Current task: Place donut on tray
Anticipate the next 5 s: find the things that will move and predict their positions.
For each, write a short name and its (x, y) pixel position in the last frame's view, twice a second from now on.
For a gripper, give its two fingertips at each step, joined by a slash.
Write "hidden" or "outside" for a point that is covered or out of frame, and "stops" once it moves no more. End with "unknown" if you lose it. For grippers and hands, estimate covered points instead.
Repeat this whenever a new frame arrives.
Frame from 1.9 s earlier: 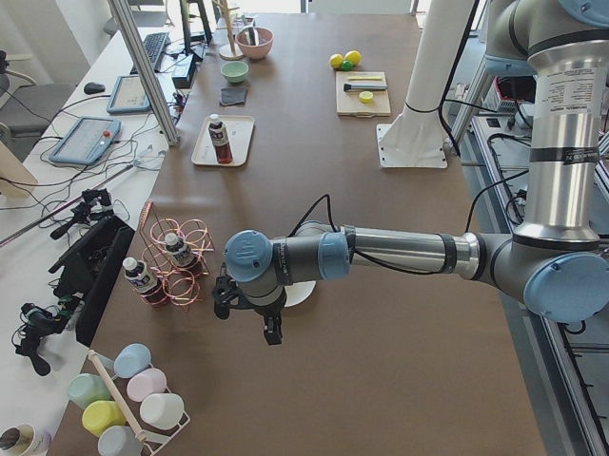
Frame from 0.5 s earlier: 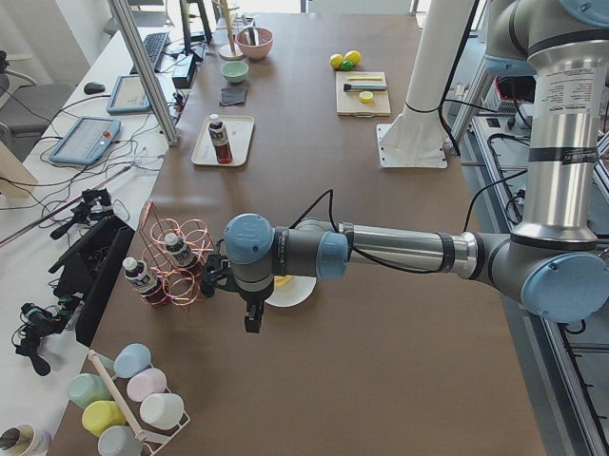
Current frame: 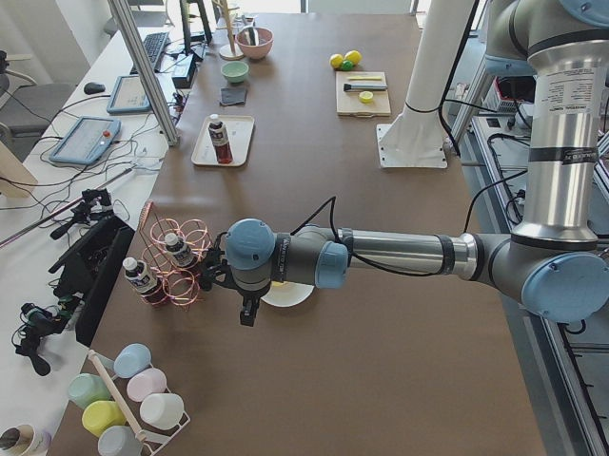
white round plate: (288, 286) (287, 278) (287, 271) (286, 270) (286, 271) (288, 269) (288, 252) (284, 215) (284, 180) (292, 146) (299, 112)
golden donut: (280, 278) (279, 273) (278, 267) (277, 266) (276, 266) (277, 263) (280, 260) hidden hidden hidden (300, 97)
robot's left gripper: (251, 316)/(259, 281) (253, 302)/(261, 268) (259, 312)/(267, 282) (270, 317)/(276, 292) (276, 314)/(279, 301) (278, 308)/(280, 302) (278, 285)/(278, 284) (273, 248)/(273, 247) (276, 205)/(276, 204) (287, 154)/(287, 153) (309, 121)/(309, 120)
robot's right gripper: (308, 2)/outside (308, 1)/outside (308, 1)/outside (308, 2)/outside (308, 2)/outside (308, 2)/outside (307, 1)/outside outside (299, 4)/outside (294, 17)/(294, 12) (291, 34)/(294, 31)

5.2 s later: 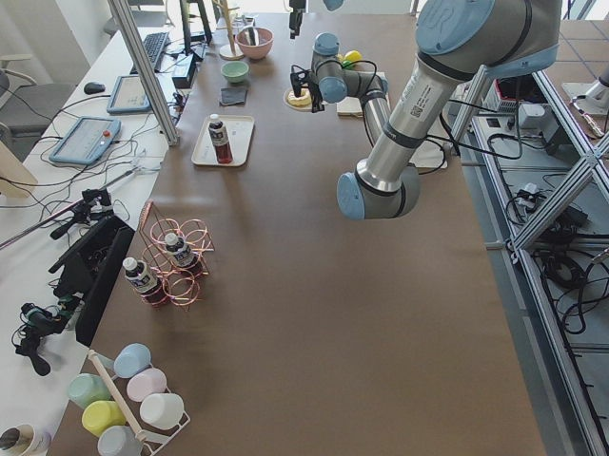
white round plate: (303, 98) (307, 89) (308, 86) (308, 86) (308, 86) (308, 85) (304, 86) (290, 88) (260, 98) (231, 111) (223, 122)
golden donut: (300, 97) (304, 88) (305, 85) (305, 85) (305, 85) (305, 85) (302, 85) (289, 85) (259, 95) (230, 108) (223, 119)
robot's left gripper: (313, 113)/(313, 113) (319, 103)/(319, 102) (320, 100)/(320, 100) (320, 100)/(320, 100) (320, 100)/(320, 100) (320, 100)/(320, 99) (318, 102)/(318, 87) (310, 118)/(311, 96) (301, 136)/(305, 114) (287, 159)/(294, 136) (285, 163)/(292, 139)
robot's right gripper: (291, 42)/(295, 38) (298, 61)/(302, 58) (306, 70)/(309, 67) (312, 76)/(314, 73) (314, 77)/(315, 76) (315, 75)/(315, 75) (315, 75)/(315, 75) (304, 76)/(305, 76) (267, 89)/(267, 89) (243, 104)/(243, 104) (241, 119)/(242, 119)

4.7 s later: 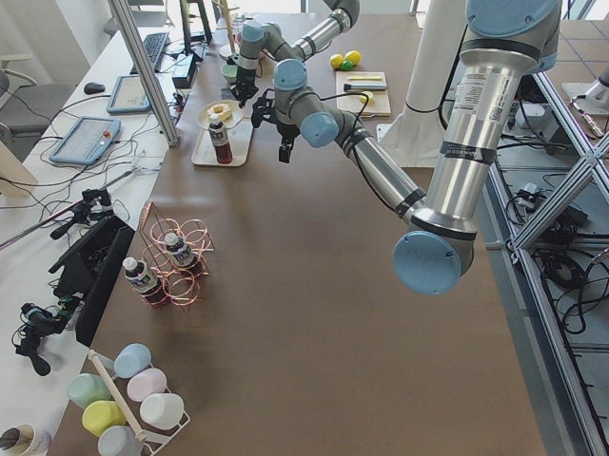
white round plate: (221, 115) (224, 126) (226, 132) stops
golden donut: (220, 112) (224, 122) (226, 128) stops
robot's left gripper: (286, 162)/(293, 138) (285, 163)/(292, 140) (285, 164)/(292, 141) (272, 196)/(284, 172) (241, 262)/(258, 236) (241, 309)/(257, 279) (252, 329)/(265, 297) (261, 342)/(270, 308) stops
robot's right gripper: (240, 110)/(241, 110) (242, 121)/(244, 121) (241, 118)/(250, 116) (245, 93)/(258, 87) (268, 54)/(273, 44) (289, 15)/(289, 3) (301, 1)/outside (304, 4)/outside stops

